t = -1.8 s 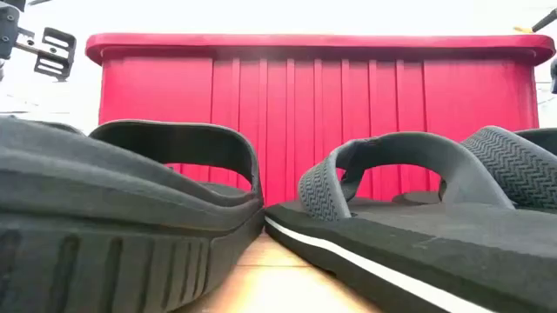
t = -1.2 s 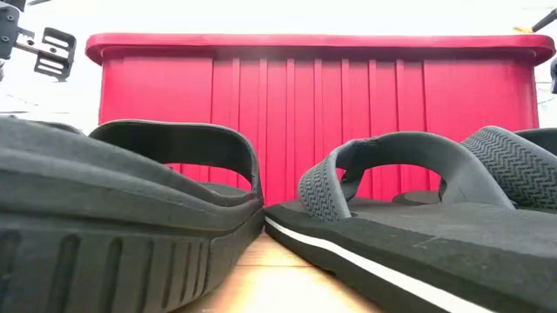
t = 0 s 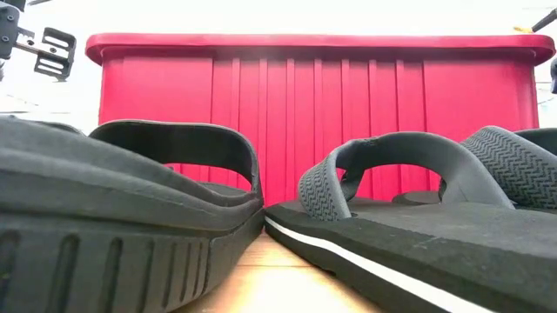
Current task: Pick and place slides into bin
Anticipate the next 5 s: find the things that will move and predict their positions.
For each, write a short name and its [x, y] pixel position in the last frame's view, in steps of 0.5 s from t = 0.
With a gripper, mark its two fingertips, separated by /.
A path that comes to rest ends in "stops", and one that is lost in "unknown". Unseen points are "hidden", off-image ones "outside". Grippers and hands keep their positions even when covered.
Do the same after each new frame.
left gripper: [74, 41]/[67, 74] [74, 41]/[67, 74] [74, 41]/[67, 74] [75, 41]/[68, 74] [79, 36]/[73, 69] [91, 25]/[84, 53] outside outside outside outside outside
right gripper: outside outside outside [487, 13]/[486, 33] [485, 10]/[485, 31] [479, 2]/[481, 24] outside outside outside outside outside

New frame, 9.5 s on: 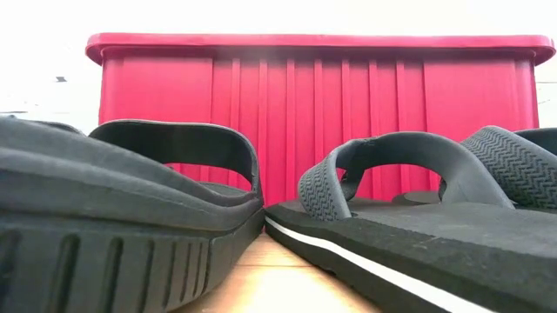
pink slide sandal: hidden hidden hidden hidden [35, 17] hidden [202, 0] [212, 22] hidden hidden hidden
left gripper: outside outside outside outside outside outside outside outside [219, 76]/[230, 76] [221, 106]/[231, 106] [221, 123]/[231, 123]

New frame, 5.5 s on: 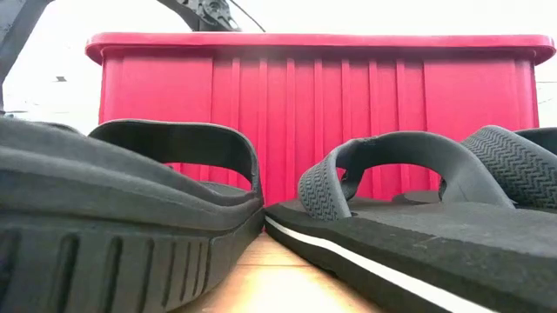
left gripper: [218, 132]/[230, 132] [212, 133]/[233, 133] [207, 134]/[237, 134] [195, 107]/[218, 106] [176, 63]/[188, 59] [160, 27]/[164, 22] outside outside outside outside outside

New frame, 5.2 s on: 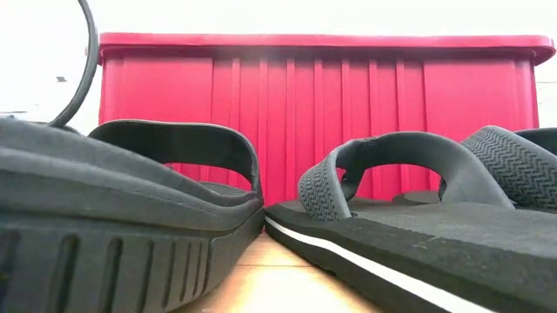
left gripper: outside outside outside outside outside outside outside [258, 106]/[269, 106] [259, 127]/[270, 127] [256, 141]/[269, 141] [248, 141]/[274, 141]

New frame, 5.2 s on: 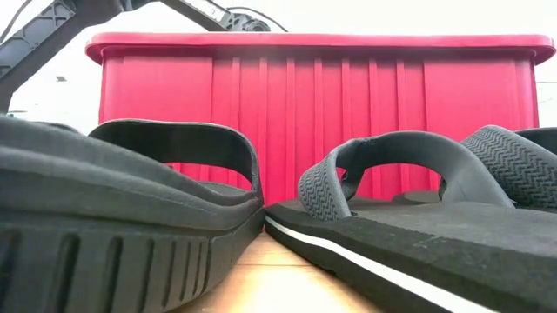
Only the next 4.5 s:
left gripper: [245, 142]/[276, 142] [240, 101]/[270, 101] [245, 28]/[256, 22] outside outside outside outside outside outside outside

